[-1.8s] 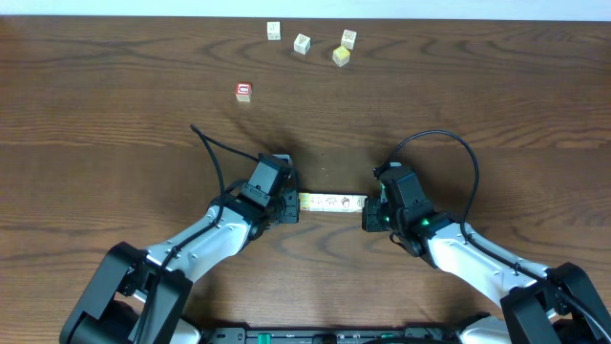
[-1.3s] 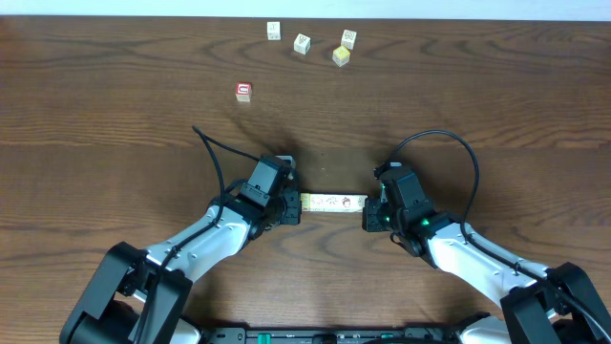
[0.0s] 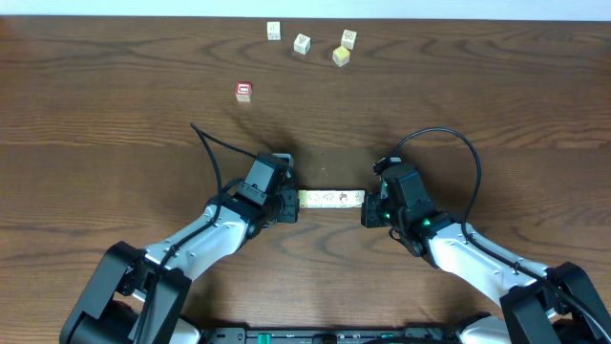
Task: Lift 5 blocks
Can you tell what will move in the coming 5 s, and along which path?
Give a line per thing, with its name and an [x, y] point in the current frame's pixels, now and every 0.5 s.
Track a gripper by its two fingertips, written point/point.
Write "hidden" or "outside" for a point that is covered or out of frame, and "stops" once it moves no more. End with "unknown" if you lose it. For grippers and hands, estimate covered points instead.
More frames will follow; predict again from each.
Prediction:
yellow-topped wooden block: [301, 199] [300, 199] [300, 198] [300, 194] [301, 189] [300, 187] stops
white block with round drawing: [314, 199] [314, 199] [313, 198] [314, 194] [315, 190] [315, 188] [314, 187] stops
white block with sun drawing: [328, 199] [328, 198] [328, 197] [329, 194] [330, 191] [330, 188] [329, 187] stops
white block with red drawing: [343, 199] [343, 198] [343, 197] [344, 194] [345, 192] [345, 189] [345, 186] stops
white block with blue side: [358, 199] [357, 198] [357, 197] [359, 195] [360, 192] [361, 190] [360, 186] stops
robot's left gripper: [292, 202]/[293, 202] [292, 202]/[293, 202] [292, 200]/[293, 201] [291, 196]/[292, 196] [291, 194]/[293, 194] [292, 189]/[293, 189] stops
robot's right gripper: [364, 199]/[364, 199] [364, 200]/[364, 200] [363, 197]/[363, 197] [363, 192]/[363, 192] [364, 192]/[364, 192] [365, 192]/[365, 192] [365, 190]/[365, 190] [366, 183]/[366, 183] stops

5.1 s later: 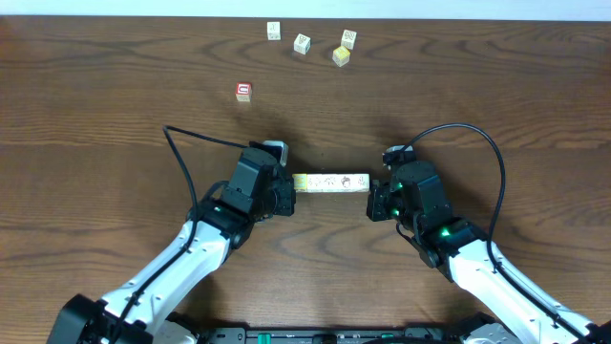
white block with blue side: [362, 183] [364, 182] [363, 176] [364, 181] [364, 181] [364, 181] [364, 180] [365, 179] [365, 175] stops

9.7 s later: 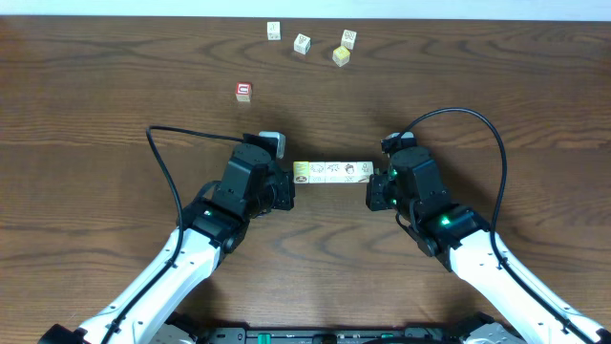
yellow-topped wooden block: [302, 172] [302, 172] [302, 173] [302, 175] [302, 176] [302, 177] [301, 178] [300, 178] [301, 180] [303, 183] [305, 187]
white block with round drawing: [317, 172] [317, 172] [318, 173] [318, 175] [318, 176] [318, 177] [318, 178] [316, 178] [316, 180] [317, 183] [318, 186]
white block with sun drawing: [333, 172] [334, 172] [334, 173] [334, 174] [334, 175] [334, 176] [333, 177] [331, 178] [331, 179] [332, 182] [333, 185]
white block with red drawing: [349, 172] [350, 172] [350, 173] [350, 174] [350, 175] [349, 176] [348, 177] [346, 177] [346, 178] [347, 181] [348, 184]
robot's left gripper: [293, 173]/[294, 173] [293, 173]/[294, 173] [294, 174]/[295, 174] [293, 176]/[295, 176] [293, 176]/[295, 177] [294, 178]/[295, 178] [294, 180]/[295, 180] [292, 181]/[293, 181] [292, 182]/[294, 182] [293, 187]/[294, 187] [296, 187]/[297, 188]
robot's right gripper: [370, 173]/[370, 173] [370, 173]/[370, 173] [371, 173]/[371, 173] [370, 175]/[370, 175] [370, 175]/[370, 175] [370, 176]/[370, 176] [369, 176]/[369, 176] [366, 177]/[366, 177] [366, 179]/[366, 179] [365, 184]/[365, 184] [367, 184]/[367, 184]

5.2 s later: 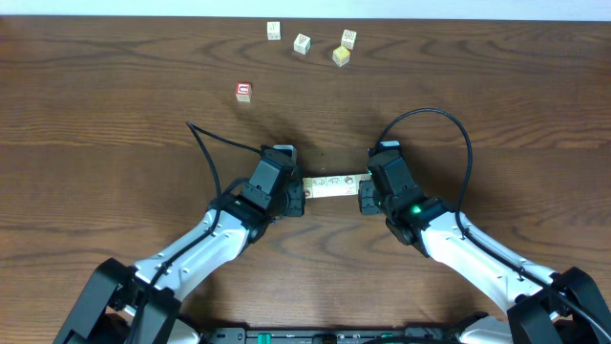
robot's left gripper: [299, 191]/[300, 191] [298, 190]/[299, 190] [297, 191]/[298, 191] [299, 195]/[300, 196] [299, 198]/[300, 198] [298, 200]/[299, 200] [298, 200]/[300, 200] [298, 200]/[300, 200] [293, 204]/[295, 204] [292, 205]/[296, 205] [300, 210]/[304, 210]
robot's right gripper: [369, 183]/[369, 183] [368, 183]/[368, 183] [367, 185]/[367, 185] [368, 184]/[368, 184] [367, 189]/[367, 189] [366, 191]/[366, 191] [367, 190]/[367, 190] [368, 192]/[368, 192] [365, 194]/[365, 194] [368, 200]/[368, 200] [365, 204]/[365, 204]

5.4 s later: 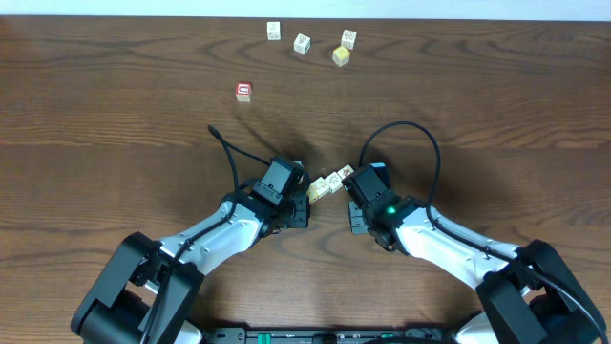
robot's left gripper: [300, 212]/[302, 212] [293, 211]/[295, 211] [278, 199]/[280, 199] [271, 188]/[273, 188] [271, 188]/[273, 188] [271, 188]/[273, 188] [271, 188]/[273, 188] [263, 179]/[264, 179] [258, 176]/[260, 176] [223, 168]/[225, 168] [167, 179]/[169, 179]
robot's right gripper: [368, 210]/[368, 210] [370, 196]/[370, 196] [387, 188]/[387, 188] [394, 189]/[397, 189] [387, 190]/[388, 190] [370, 187]/[370, 187] [374, 189]/[374, 189] [385, 188]/[385, 188] [387, 189]/[387, 189] [408, 164]/[409, 164] [466, 136]/[473, 138]

